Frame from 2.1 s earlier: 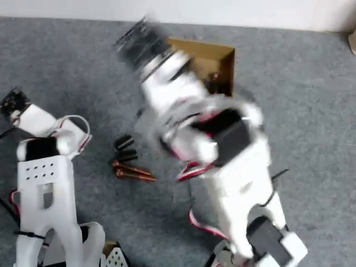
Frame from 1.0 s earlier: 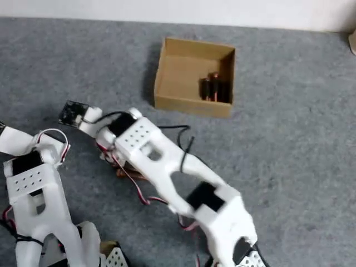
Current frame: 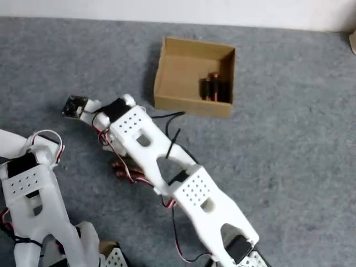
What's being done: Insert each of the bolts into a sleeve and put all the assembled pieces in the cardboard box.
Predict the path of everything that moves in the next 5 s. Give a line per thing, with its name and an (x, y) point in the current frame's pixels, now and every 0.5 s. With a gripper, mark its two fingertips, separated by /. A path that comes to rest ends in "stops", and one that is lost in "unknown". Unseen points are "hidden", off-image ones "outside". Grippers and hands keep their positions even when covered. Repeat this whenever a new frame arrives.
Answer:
black sleeve: hidden hidden hidden hidden hidden (166, 91) (208, 108) (209, 113) (209, 118) (209, 126) (209, 129)
copper bolt: (135, 176) (135, 176) (135, 176) (135, 176) (135, 176) (135, 176) (135, 176) (135, 176) (132, 183) stops
left gripper: (52, 152)/(58, 164) (52, 152)/(59, 164) (52, 152)/(59, 164) (53, 152)/(60, 164) (90, 151)/(101, 160) (113, 151)/(126, 160) (121, 158)/(135, 167) (116, 167)/(132, 158) (117, 173)/(134, 148) (117, 173)/(133, 149) (117, 174)/(129, 155)
right gripper: (121, 151)/(130, 136) (121, 150)/(129, 137) (122, 149)/(128, 137) (122, 149)/(127, 137) (144, 116)/(151, 106) (166, 97)/(174, 88) (207, 115)/(216, 105) (208, 120)/(217, 110) (208, 124)/(217, 115) (208, 132)/(217, 122) (208, 135)/(217, 125)

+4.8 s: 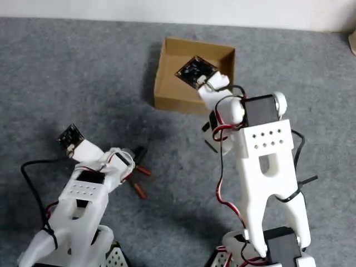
black sleeve: (209, 126) (209, 133) (204, 136) (204, 136) (204, 136) (204, 138) (204, 141) (200, 152) (192, 156) (186, 155) (192, 155)
copper bolt: (132, 166) (131, 169) (131, 170) (126, 177) (127, 177) hidden hidden hidden (106, 102) (155, 120) (179, 135)
copper bolt: (132, 184) (132, 185) (132, 187) (112, 203) (107, 207) (107, 207) (107, 207) (107, 207) (107, 207) (107, 207) hidden
left gripper: (117, 174)/(131, 152) (117, 175)/(126, 160) (116, 177)/(125, 161) (113, 180)/(126, 169) (119, 179)/(131, 171) (119, 175)/(129, 169) (116, 170)/(126, 168) (113, 132)/(125, 130) (104, 102)/(118, 100) (153, 118)/(164, 118) (175, 134)/(186, 134)
right gripper: (208, 132)/(217, 122) (208, 140)/(217, 130) (204, 142)/(213, 132) (203, 142)/(212, 133) (203, 142)/(212, 133) (203, 145)/(212, 135) (203, 148)/(212, 138) (196, 158)/(208, 149) (185, 160)/(198, 151) (179, 159)/(192, 151) (184, 159)/(197, 148)

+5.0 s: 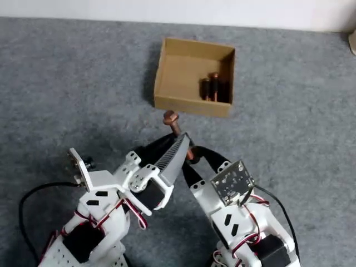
black sleeve: (192, 155) (191, 152) (190, 154) (188, 156) (189, 158) (188, 161) (187, 164) (188, 163) (187, 163) (197, 138) (207, 79)
copper bolt: (179, 135) (173, 128) (176, 130) (179, 132) (181, 138) (186, 150) (188, 159) (189, 159) (188, 158) (197, 133) (206, 78)
left gripper: (175, 134)/(186, 134) (170, 127)/(181, 127) (172, 128)/(183, 129) (174, 130)/(184, 130) (176, 136)/(187, 136) (173, 144)/(196, 149) (171, 148)/(202, 156) (166, 144)/(197, 150) (150, 137)/(177, 137) (129, 124)/(145, 121) (126, 122)/(138, 117)
right gripper: (184, 159)/(197, 148) (184, 156)/(197, 149) (182, 159)/(195, 150) (181, 162)/(194, 151) (182, 163)/(194, 152) (182, 164)/(196, 153) (182, 164)/(196, 153) (182, 165)/(196, 154) (180, 163)/(194, 153) (190, 139)/(203, 133) (201, 84)/(214, 79)

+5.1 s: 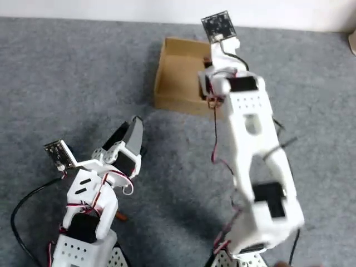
black sleeve: (209, 66) hidden (198, 92) (202, 93) stops
copper bolt: (208, 66) (203, 81) (197, 90) (202, 92) stops
left gripper: (126, 122)/(138, 117) (126, 122)/(138, 117) (128, 125)/(140, 119) (129, 134)/(142, 129) (124, 148)/(140, 145) (104, 152)/(121, 149) (74, 152)/(86, 143) (57, 155)/(67, 147) (50, 157)/(59, 151) (43, 160)/(52, 155) (38, 157)/(46, 149)
right gripper: (204, 71)/(216, 67) (202, 81)/(217, 77) (213, 77)/(231, 73) (231, 87)/(249, 84) (230, 133)/(248, 129) (204, 176)/(221, 166) (166, 191)/(174, 175) (151, 178)/(155, 160) (145, 174)/(144, 155) (139, 170)/(133, 150) (147, 166)/(137, 148)

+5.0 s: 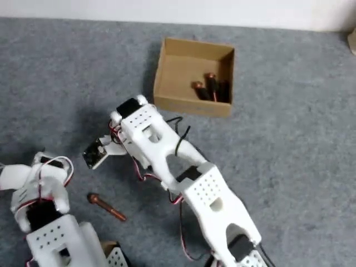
copper bolt: (107, 207) (107, 207) (107, 207) (107, 207) (107, 207) (107, 207) (107, 207) (107, 207) (108, 204) (108, 204) (97, 154)
left gripper: (38, 157)/(46, 149) (38, 157)/(47, 149) (38, 157)/(47, 149) (49, 157)/(57, 152) (73, 159)/(82, 154) (92, 166)/(107, 160) (90, 194)/(110, 181) (92, 212)/(109, 195) (98, 207)/(108, 197) (100, 202)/(108, 196) (90, 155)/(101, 152)
right gripper: (147, 166)/(137, 148) (145, 166)/(136, 148) (140, 161)/(137, 149) (138, 138)/(139, 126) (147, 111)/(154, 101) (192, 73)/(203, 65) (206, 87)/(217, 79) (206, 99)/(218, 92) (206, 102)/(217, 95) (206, 102)/(217, 95) (199, 122)/(211, 114)

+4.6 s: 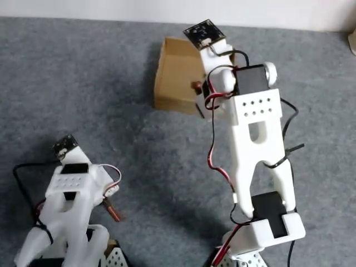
black sleeve: hidden hidden (194, 146) (198, 160) (191, 161) (180, 167) (181, 168) (182, 165) (184, 161) (183, 163) (183, 164)
copper bolt: (107, 204) (95, 142) (82, 81) (113, 94) (128, 126) (155, 126) (178, 129) (176, 133) (172, 135) (173, 133) (176, 135)
left gripper: (100, 202)/(107, 196) (88, 144)/(99, 141) (77, 85)/(91, 87) (105, 85)/(121, 81) (124, 114)/(138, 112) (151, 115)/(164, 112) (173, 119)/(186, 118) (171, 123)/(184, 122) (167, 127)/(180, 124) (167, 124)/(180, 122) (171, 124)/(183, 123)
right gripper: (206, 102)/(217, 95) (197, 127)/(209, 119) (189, 153)/(201, 144) (190, 165)/(204, 154) (183, 165)/(198, 154) (173, 172)/(186, 160) (174, 173)/(186, 160) (174, 171)/(188, 158) (176, 165)/(190, 155) (175, 167)/(189, 156) (175, 169)/(189, 157)

